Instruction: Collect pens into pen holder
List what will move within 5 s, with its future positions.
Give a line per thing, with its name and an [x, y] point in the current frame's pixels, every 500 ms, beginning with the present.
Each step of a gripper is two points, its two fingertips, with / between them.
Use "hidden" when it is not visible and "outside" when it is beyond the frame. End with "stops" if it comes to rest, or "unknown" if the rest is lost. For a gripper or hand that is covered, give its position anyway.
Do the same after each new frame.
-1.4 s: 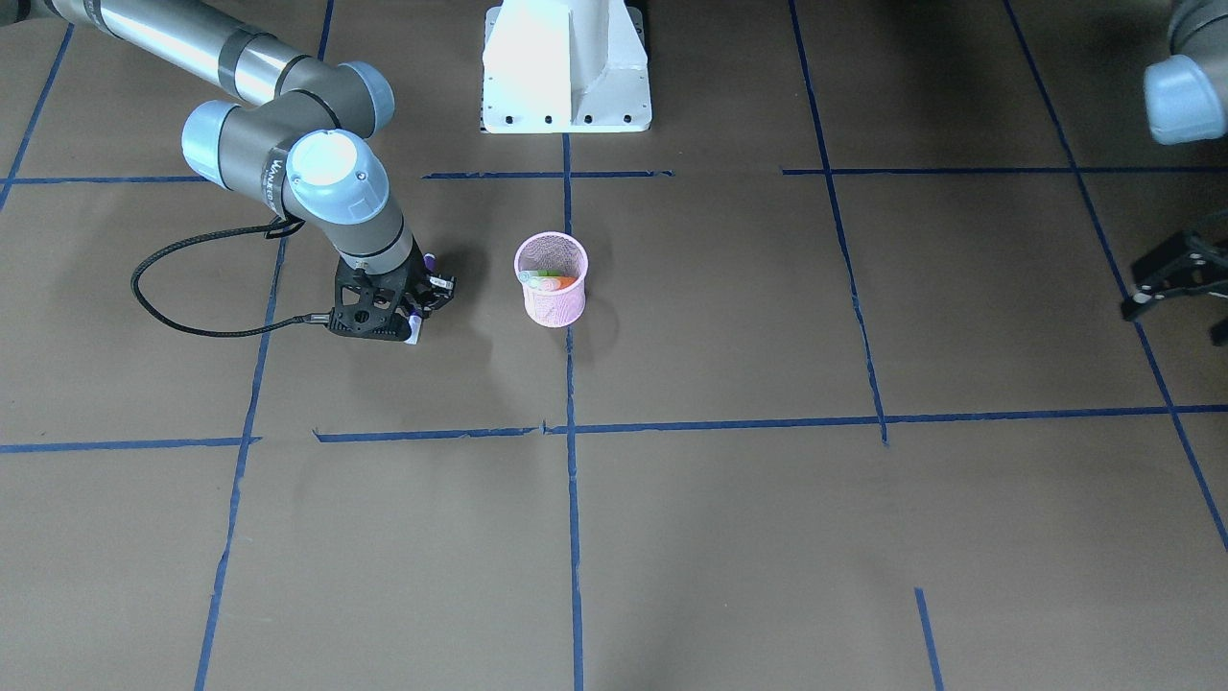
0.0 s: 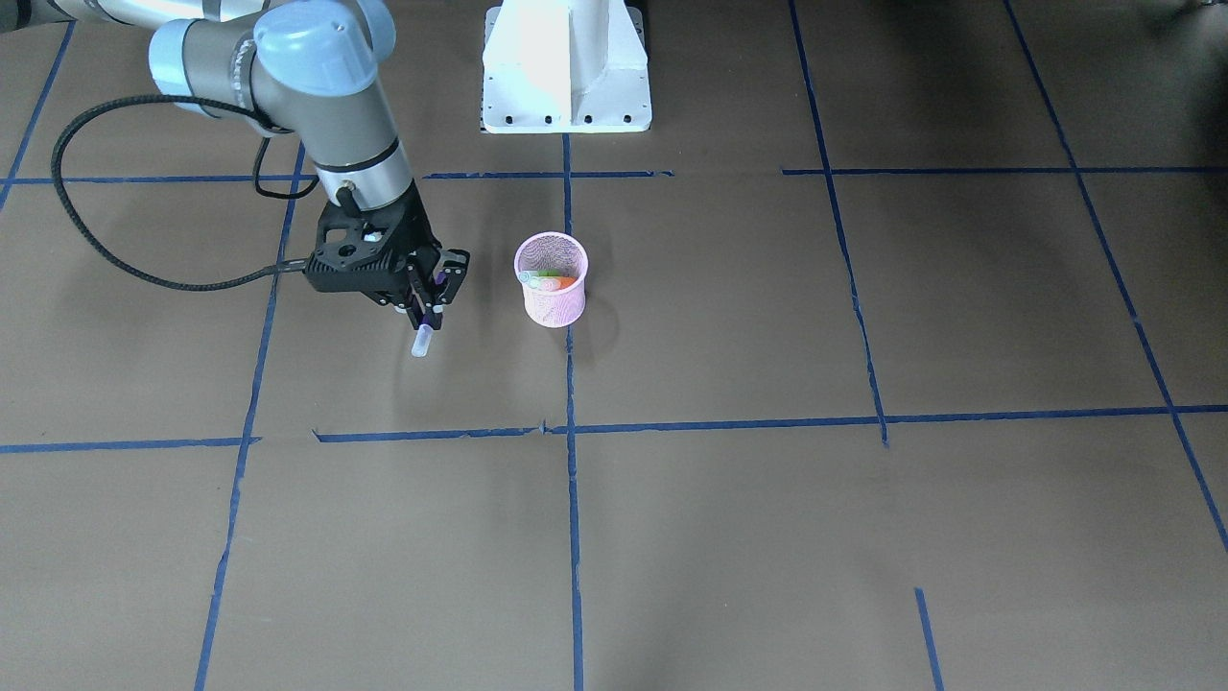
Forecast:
purple pen: [432, 315] [474, 297] [510, 282] [531, 274] [546, 268] [555, 262] [563, 269] stops
robot's right gripper: [434, 327]/[420, 327] [495, 304]/[480, 306] [519, 296]/[503, 299] [542, 286]/[526, 289] [553, 279]/[538, 282] [568, 279]/[554, 282] [573, 285]/[554, 290] [597, 262]/[543, 276] [565, 247]/[482, 265] [395, 281]/[298, 298] [70, 349]/outside

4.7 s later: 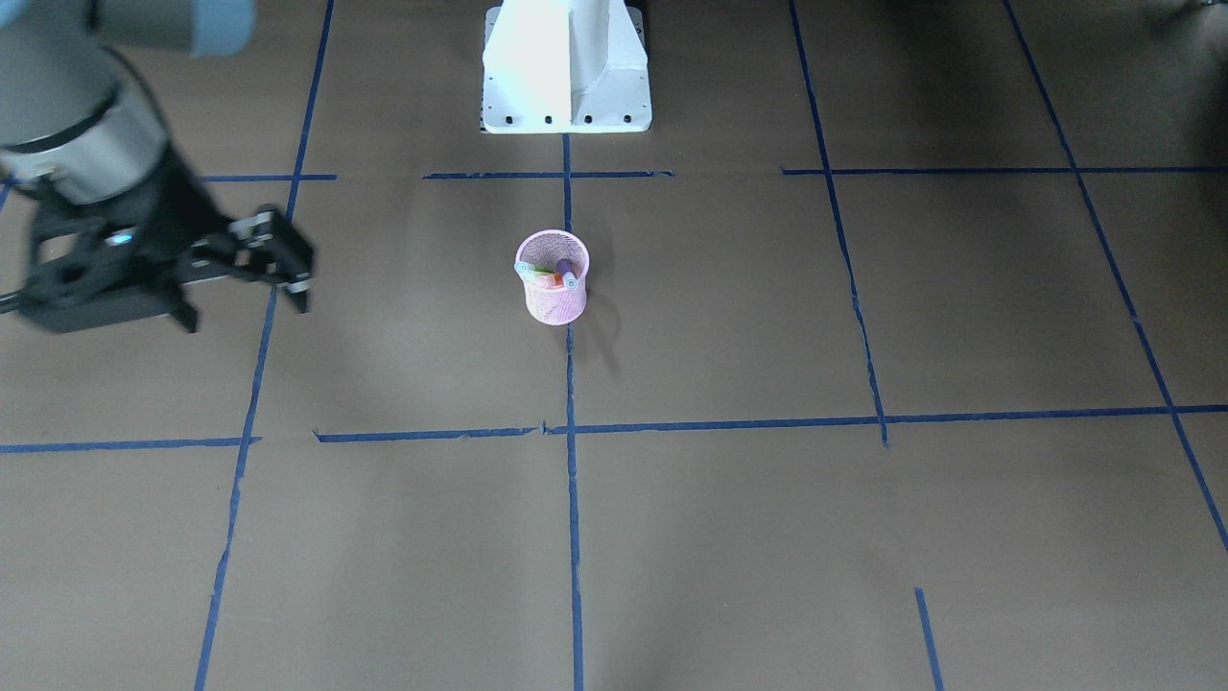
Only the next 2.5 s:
robot's right gripper: [297, 305]/[196, 324] outside outside outside outside outside

